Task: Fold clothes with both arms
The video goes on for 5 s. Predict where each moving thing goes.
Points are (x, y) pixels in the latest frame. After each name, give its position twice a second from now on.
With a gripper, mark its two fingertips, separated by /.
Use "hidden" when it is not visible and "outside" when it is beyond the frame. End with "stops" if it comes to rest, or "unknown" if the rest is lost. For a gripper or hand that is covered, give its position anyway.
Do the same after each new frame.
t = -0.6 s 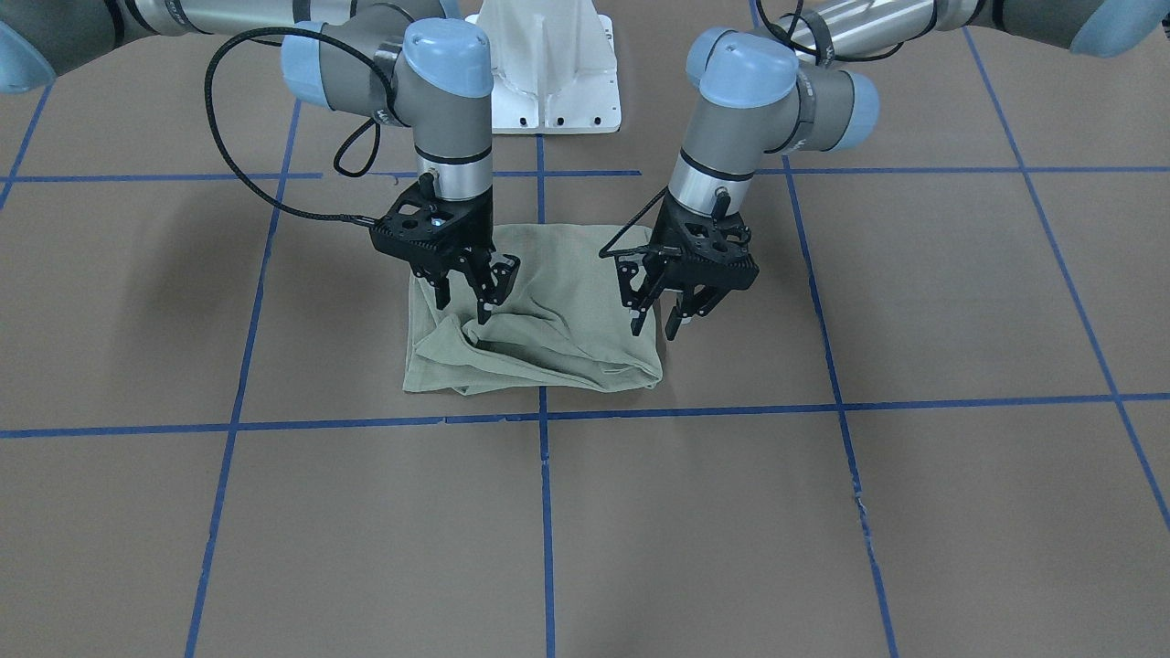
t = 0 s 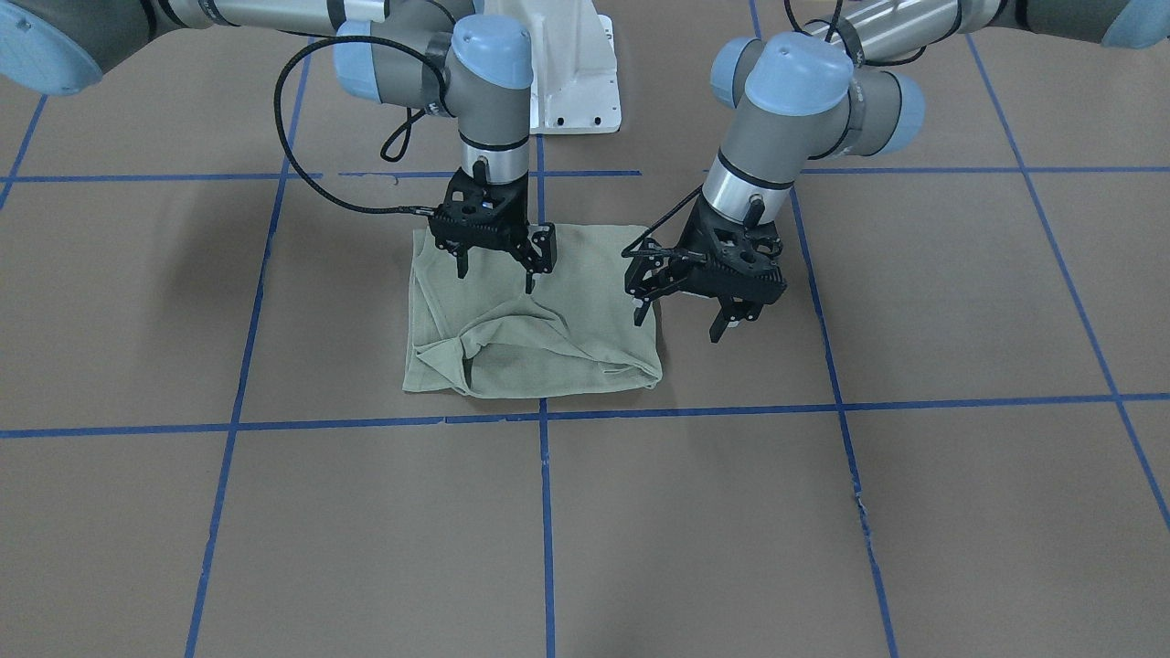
robot's left gripper: (710, 339)/(641, 323) (710, 338)/(641, 322) (709, 338)/(640, 322) (708, 336)/(639, 319) (780, 331)/(710, 306) (937, 285)/(859, 255) (1051, 260)/(973, 241) (1153, 235)/(1071, 215) outside outside outside
robot's right gripper: (527, 290)/(466, 276) (498, 334)/(436, 318) (411, 430)/(346, 404) (402, 442)/(331, 423) (277, 454)/(192, 448) (40, 419)/outside outside outside outside outside outside

